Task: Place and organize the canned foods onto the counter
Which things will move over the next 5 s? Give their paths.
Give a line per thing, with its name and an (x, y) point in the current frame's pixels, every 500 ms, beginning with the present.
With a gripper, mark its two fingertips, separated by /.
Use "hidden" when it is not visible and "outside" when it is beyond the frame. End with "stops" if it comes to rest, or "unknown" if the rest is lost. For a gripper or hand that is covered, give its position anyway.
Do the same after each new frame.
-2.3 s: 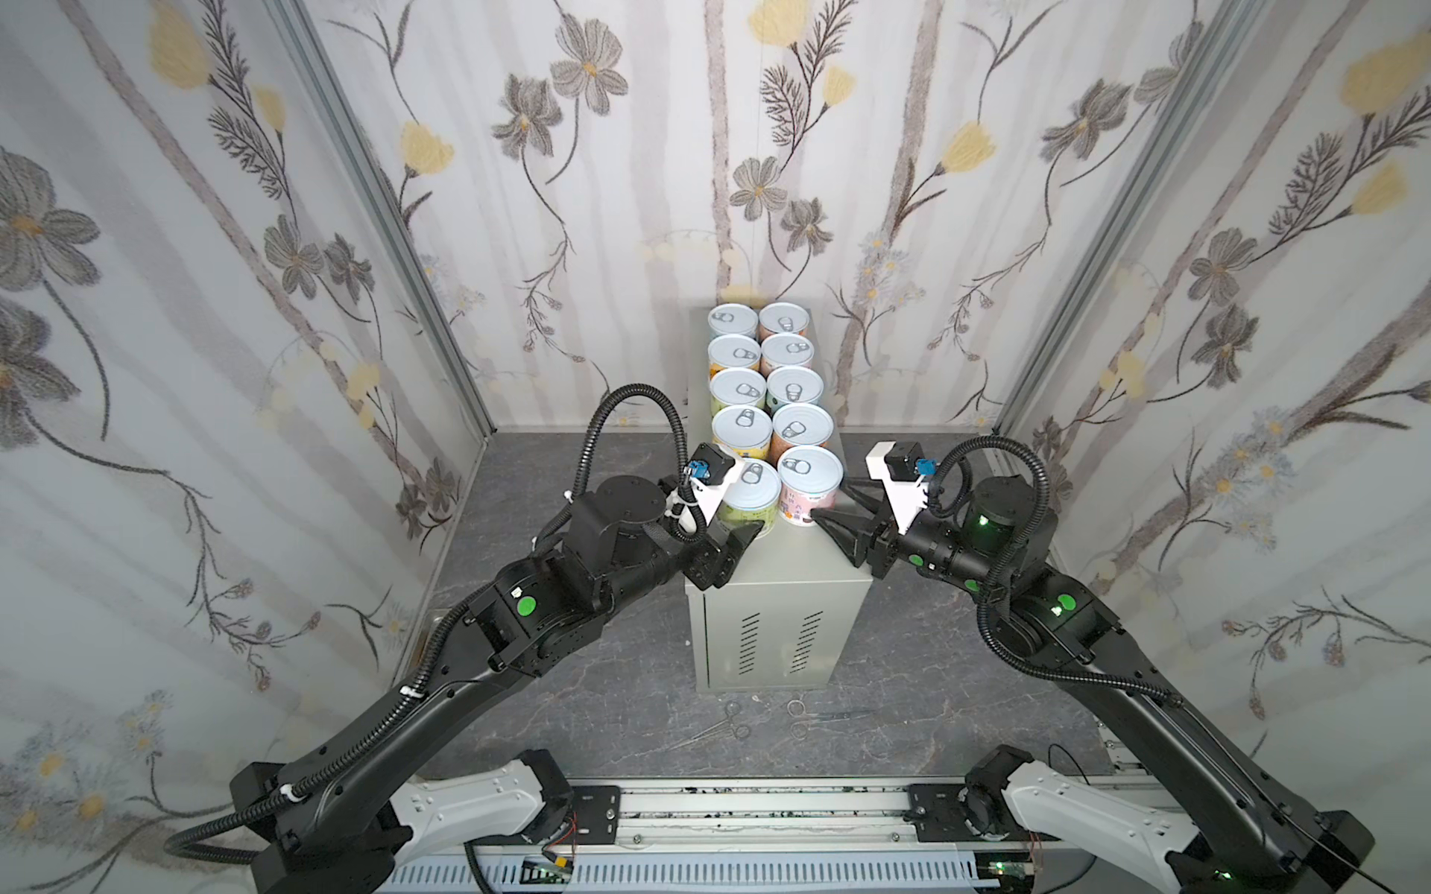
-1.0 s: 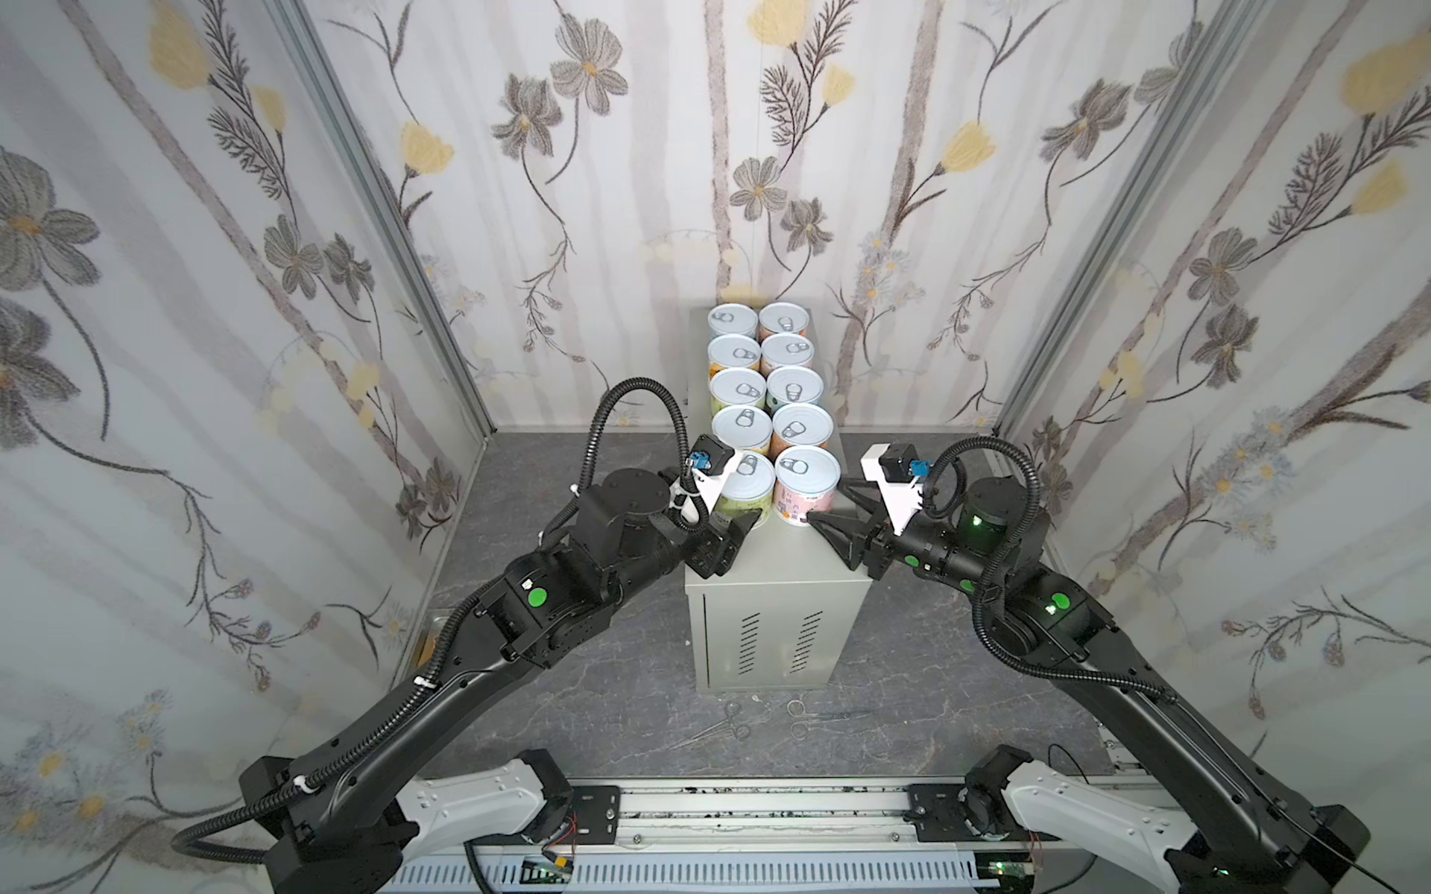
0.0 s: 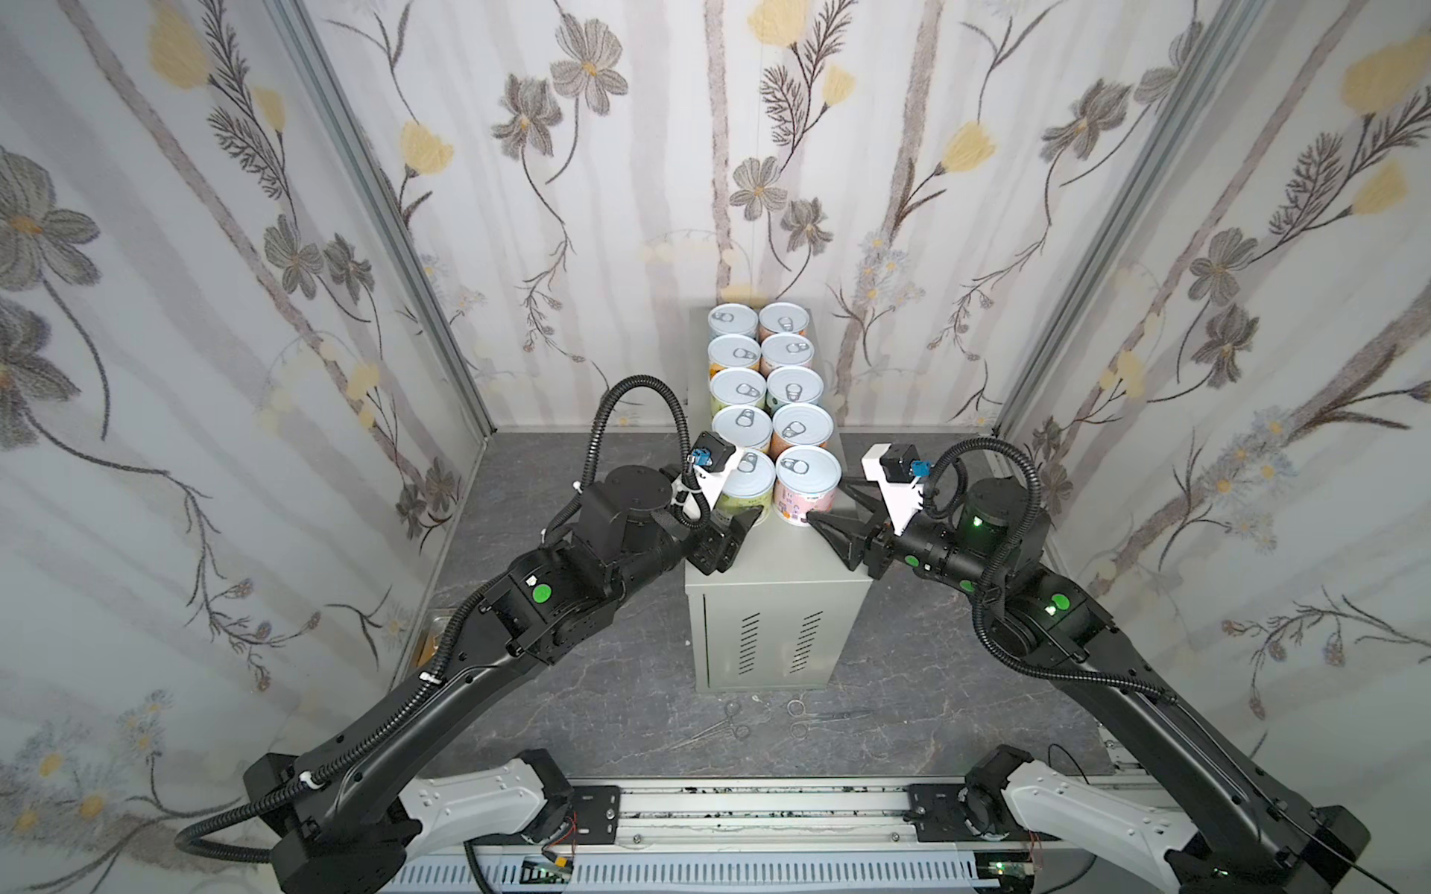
robot's left gripper: (715, 477)/(760, 511) (717, 476)/(761, 511) (709, 471)/(761, 510) (674, 444)/(741, 491) (556, 356)/(643, 376) (508, 453)/(576, 446) (513, 535)/(573, 521) (514, 541)/(572, 526) (526, 550)/(582, 538) stops
robot's right gripper: (809, 516)/(837, 483) (809, 515)/(836, 483) (807, 515)/(837, 481) (832, 522)/(877, 467) (932, 435)/(1015, 417) (943, 487)/(1011, 490) (928, 541)/(988, 550) (928, 525)/(987, 534) (926, 518)/(985, 526) (924, 517)/(982, 525) (918, 513)/(973, 520)

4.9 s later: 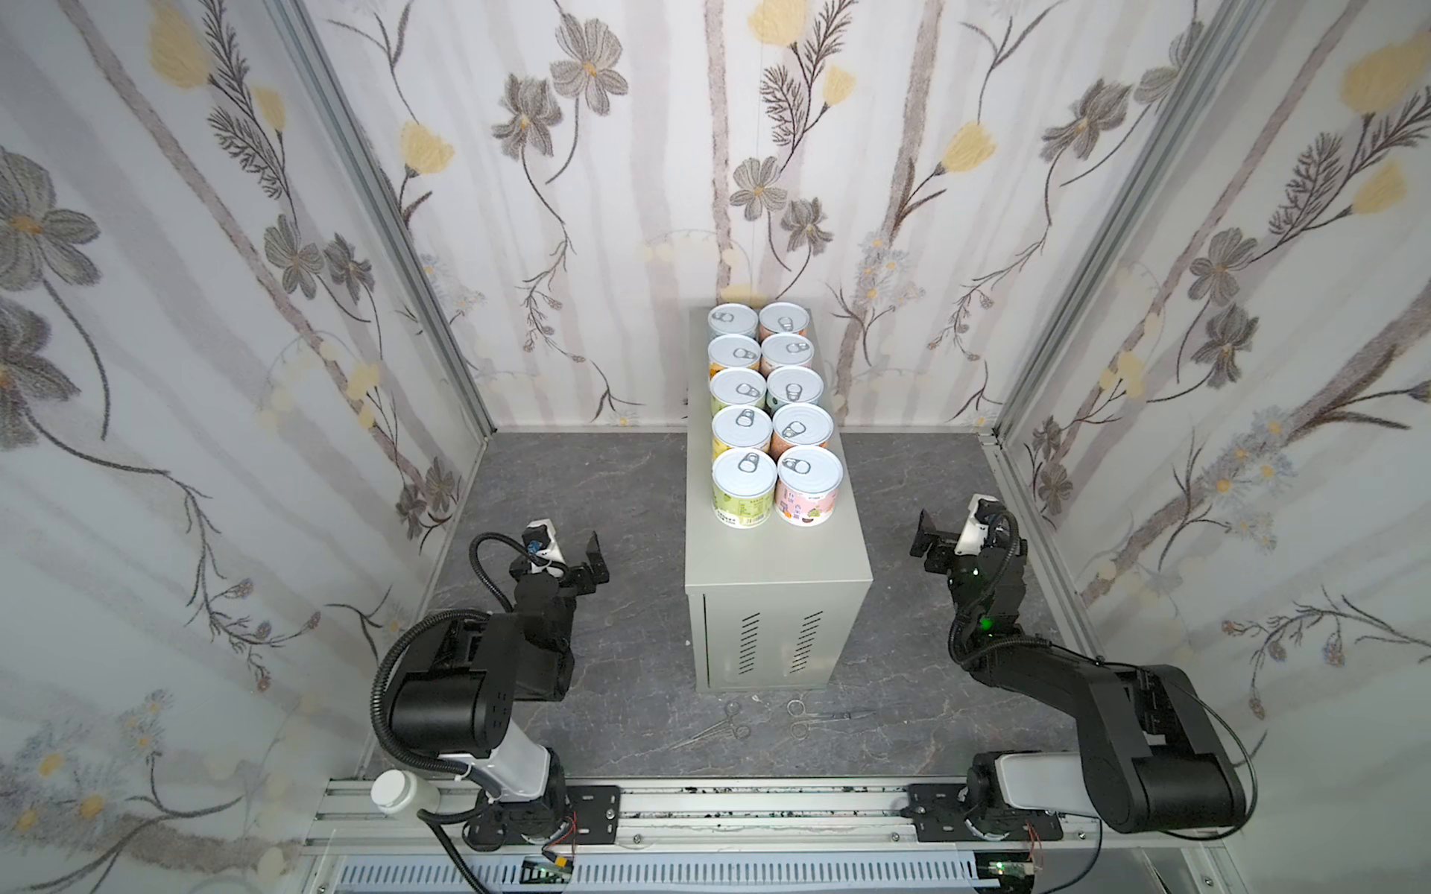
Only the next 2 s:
robot's right gripper: (922, 512)/(979, 520) (914, 504)/(970, 509) (934, 538)/(995, 544) (920, 553)/(976, 557) (920, 539)/(977, 543)

